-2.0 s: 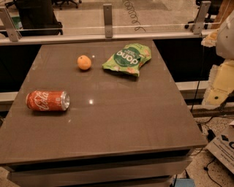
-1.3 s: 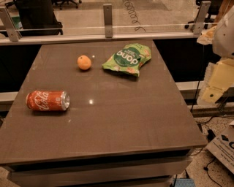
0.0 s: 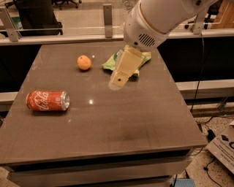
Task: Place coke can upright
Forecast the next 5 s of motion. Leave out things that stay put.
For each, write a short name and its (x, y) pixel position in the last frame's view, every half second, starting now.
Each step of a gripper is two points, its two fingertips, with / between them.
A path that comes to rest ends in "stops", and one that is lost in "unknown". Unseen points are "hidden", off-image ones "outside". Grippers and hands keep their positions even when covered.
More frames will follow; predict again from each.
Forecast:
red coke can: (48, 101) (48, 101) (48, 101) (48, 101) (48, 101) (48, 101) (48, 101) (48, 101) (47, 99) (46, 95) (43, 89)
robot gripper: (114, 88)/(122, 28) (107, 90)/(113, 32) (89, 98)/(95, 40) (66, 108)/(74, 52) (47, 116)/(56, 61) (38, 122)/(47, 69) (34, 127)/(42, 75) (38, 118)/(41, 88) (38, 113)/(40, 90) (36, 108)/(39, 86) (32, 101)/(36, 79)

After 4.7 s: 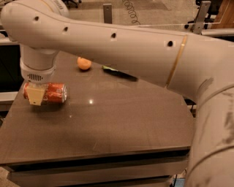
red coke can: (45, 92) (41, 88) (35, 80) (30, 75) (30, 79) (32, 81) (34, 84) (37, 86) (39, 86) stops
robot gripper: (35, 105)/(38, 84) (30, 99)/(36, 77) (22, 88)/(31, 67) (16, 80)/(27, 60) (15, 84)/(27, 63) (18, 86)/(30, 66) (21, 89)/(33, 69) (24, 90)/(37, 71) (27, 96)/(45, 70) (31, 104)/(57, 68) (44, 105)/(70, 63)

